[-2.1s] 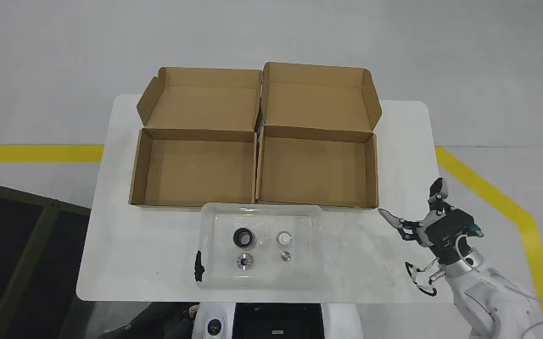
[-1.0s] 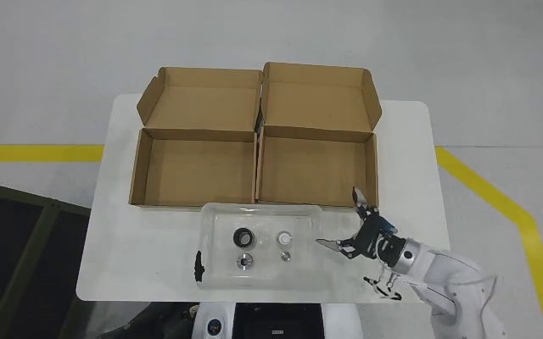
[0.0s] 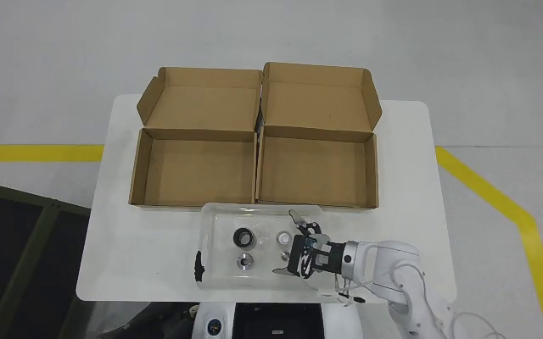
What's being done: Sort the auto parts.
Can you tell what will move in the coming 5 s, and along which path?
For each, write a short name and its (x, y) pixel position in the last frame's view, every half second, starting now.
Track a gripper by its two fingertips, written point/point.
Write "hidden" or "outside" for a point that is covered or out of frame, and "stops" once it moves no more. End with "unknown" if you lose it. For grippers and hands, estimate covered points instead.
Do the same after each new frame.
small white bottle: (284, 239) (284, 239) (284, 239) (283, 238) (276, 233) (273, 218) (279, 196) (284, 173) (287, 157) (286, 152) (284, 152)
robot's right gripper: (274, 275)/(288, 215) (273, 271)/(287, 214) (274, 251)/(281, 223) (273, 246)/(278, 229) (262, 243)/(267, 222) (261, 230)/(268, 204) (274, 206)/(284, 180) (277, 185)/(288, 165) (277, 157)/(288, 141) (276, 152)/(286, 139) (275, 152)/(284, 141)

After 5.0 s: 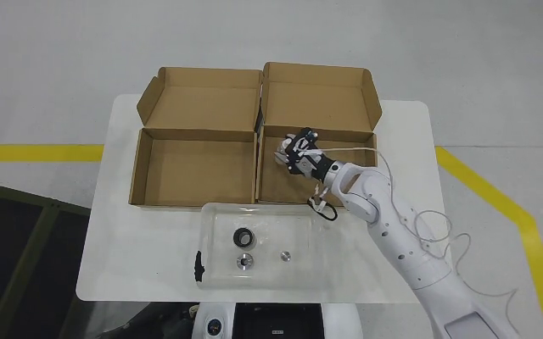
small silver metal cap: (286, 256) (286, 256) (286, 256) (286, 256) hidden hidden hidden hidden (286, 256) (285, 255) (287, 244)
robot's right gripper: (275, 152)/(284, 141) (267, 162)/(295, 127) (260, 194)/(286, 134) (255, 241)/(272, 170) (263, 269)/(272, 202) (276, 275)/(282, 214) (287, 272)/(291, 214) (286, 277)/(287, 221) (282, 272)/(281, 235) (281, 260)/(281, 251) (270, 256)/(270, 248)

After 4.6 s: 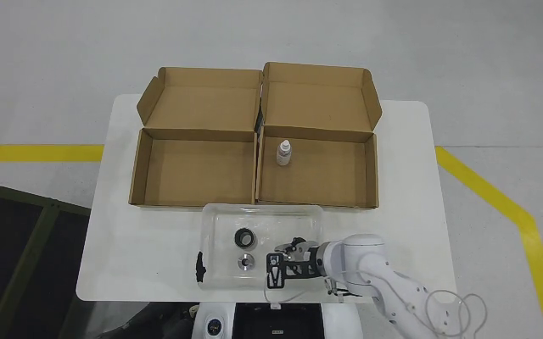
small silver metal cap: (284, 255) (288, 241) (292, 227) (296, 214) (303, 198) hidden hidden hidden hidden hidden hidden
robot's right gripper: (280, 260)/(280, 252) (265, 255)/(265, 247) (267, 240)/(268, 230) (290, 218)/(293, 208) (299, 200)/(302, 192) (294, 183)/(297, 175) (295, 175)/(297, 168) (297, 171)/(298, 164) (292, 177)/(297, 160) (291, 177)/(299, 151) (285, 188)/(299, 148)

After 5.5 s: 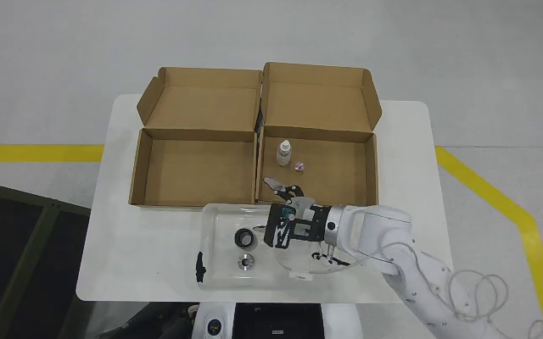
black cylindrical bushing: (245, 239) (245, 239) (245, 239) (245, 239) (245, 239) (242, 237) (237, 234) (232, 232) (229, 227) (230, 212) (228, 187)
robot's right gripper: (255, 232)/(267, 179) (238, 257)/(242, 209) (237, 262)/(241, 216) (241, 254)/(246, 211) (241, 252)/(245, 211) (239, 251)/(242, 218) (234, 248)/(236, 223) (228, 247)/(230, 220) (223, 242)/(226, 214) (224, 229)/(228, 200) (222, 197)/(230, 171)

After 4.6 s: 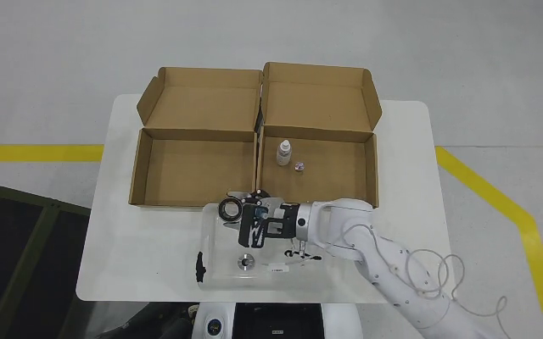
black cylindrical bushing: (231, 209) (227, 181) (224, 156) (227, 154) (229, 155) (230, 155) stops
robot's right gripper: (225, 224)/(229, 195) (222, 192)/(229, 166) (218, 168)/(227, 145) (221, 162)/(230, 141) (223, 165)/(231, 144) (224, 168)/(233, 141) (209, 174)/(221, 131) (203, 206)/(213, 153) (215, 243)/(222, 186) (223, 274)/(224, 217) (232, 281)/(231, 227)

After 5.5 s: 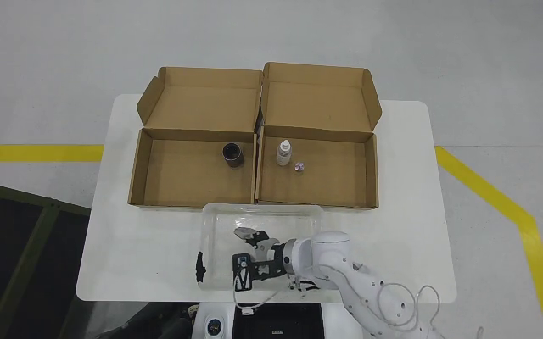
silver flanged fitting: hidden hidden hidden (233, 244) (226, 231) (228, 221) (235, 207) (232, 195) (227, 184) hidden hidden
robot's right gripper: (241, 281)/(239, 230) (242, 270)/(240, 240) (240, 260)/(239, 244) (227, 253)/(228, 235) (218, 242)/(220, 222) (221, 232)/(225, 210) (227, 217)/(233, 195) (225, 204)/(230, 185) (218, 194)/(221, 176) (214, 187)/(216, 170) (218, 191)/(220, 176)

